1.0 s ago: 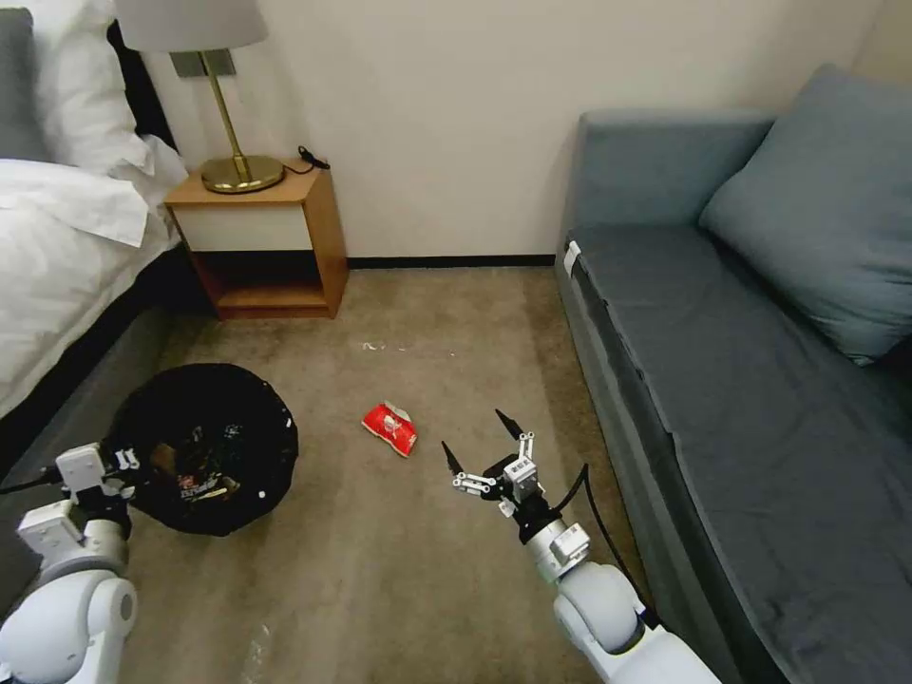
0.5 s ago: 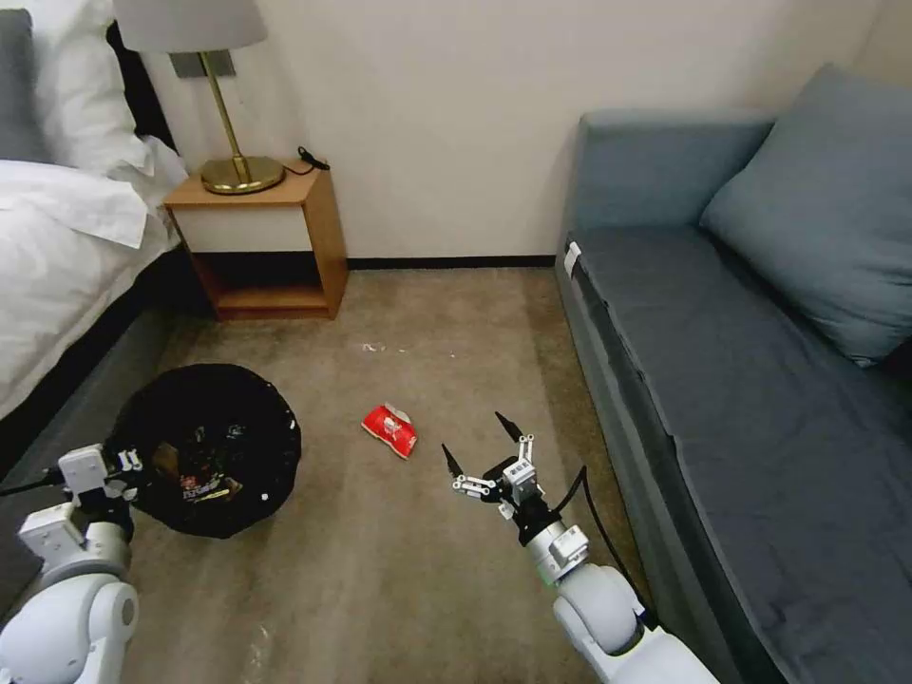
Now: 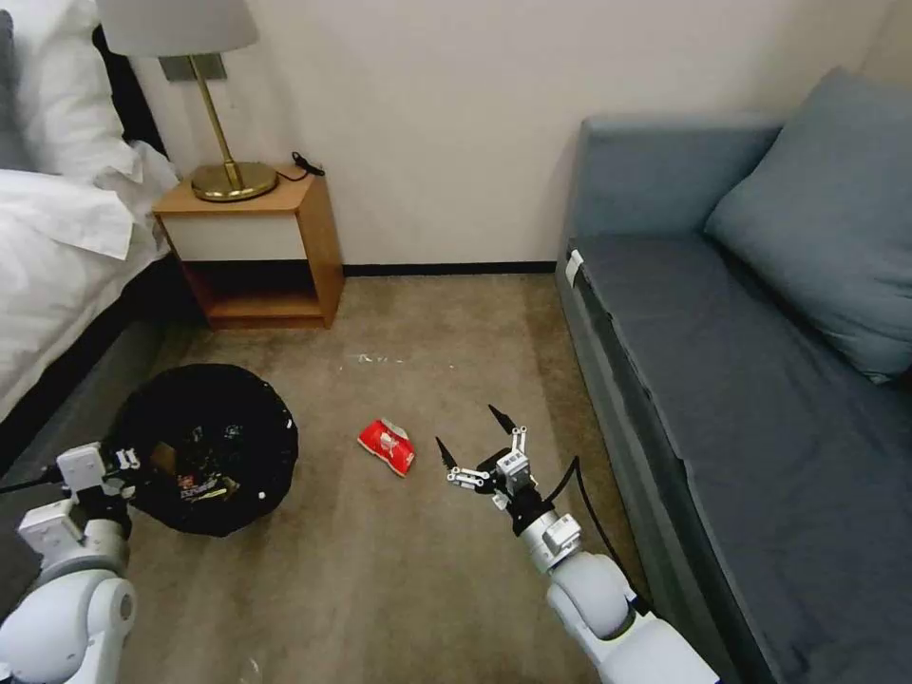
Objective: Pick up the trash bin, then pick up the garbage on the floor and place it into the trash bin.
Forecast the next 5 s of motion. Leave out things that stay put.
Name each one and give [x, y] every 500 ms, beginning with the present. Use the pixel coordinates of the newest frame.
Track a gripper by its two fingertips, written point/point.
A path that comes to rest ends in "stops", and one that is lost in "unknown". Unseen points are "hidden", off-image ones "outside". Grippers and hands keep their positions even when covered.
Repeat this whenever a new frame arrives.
trash bin with black liner: [204, 449] [206, 448] [206, 447] [205, 446] [204, 445] [204, 443] [204, 444] [207, 446] [209, 447] [222, 455] [227, 455]
red snack wrapper: [388, 446] [382, 491] [376, 544] [374, 559] [373, 562] [372, 565] [372, 566] [374, 562] [386, 546] [375, 422] [276, 395]
robot's left gripper: [121, 432]/[125, 431] [123, 429]/[128, 428] [123, 429]/[127, 428] [121, 429]/[126, 428] [118, 429]/[122, 428] [117, 428]/[122, 426] [121, 429]/[125, 428] [124, 430]/[129, 429] [126, 432]/[131, 430] [138, 434]/[143, 432] [145, 436]/[150, 435]
robot's right gripper: [490, 409]/[439, 441] [488, 407]/[438, 439] [481, 407]/[431, 441] [446, 409]/[399, 446] [413, 456]/[376, 499] [396, 495]/[364, 540] [402, 513]/[369, 555] [396, 528]/[377, 553] [387, 524]/[387, 524] [389, 432]/[389, 433] [303, 384]/[303, 384]

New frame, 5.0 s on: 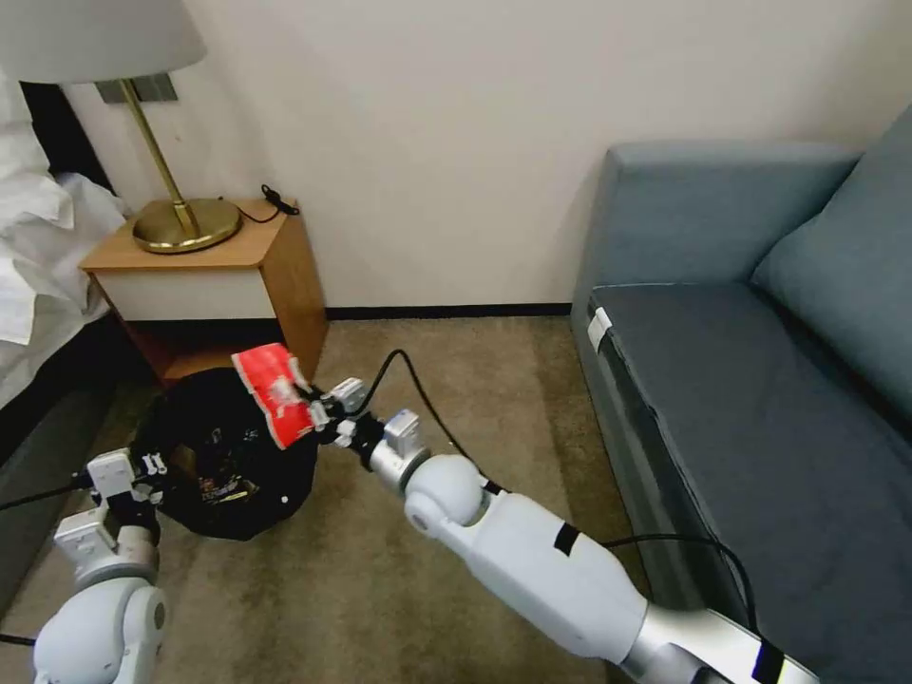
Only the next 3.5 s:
trash bin with black liner: [227, 455] [234, 451] [235, 453] [212, 450] [229, 477] [232, 503] stops
red snack wrapper: [276, 395] [260, 426] [265, 461] [235, 460] [261, 480] [261, 503] stops
robot's left gripper: [145, 436]/[150, 435] [155, 431]/[160, 430] [158, 433]/[163, 432] [123, 452]/[127, 450] [147, 488]/[150, 485] [151, 516]/[169, 497] [106, 424]/[183, 405] [188, 409]/[274, 409]
robot's right gripper: [303, 384]/[303, 384] [277, 419]/[277, 419] [272, 420]/[252, 436] [358, 336]/[303, 371] [514, 334]/[447, 355] [559, 382]/[489, 404] [611, 384]/[535, 397] [684, 447]/[597, 446]

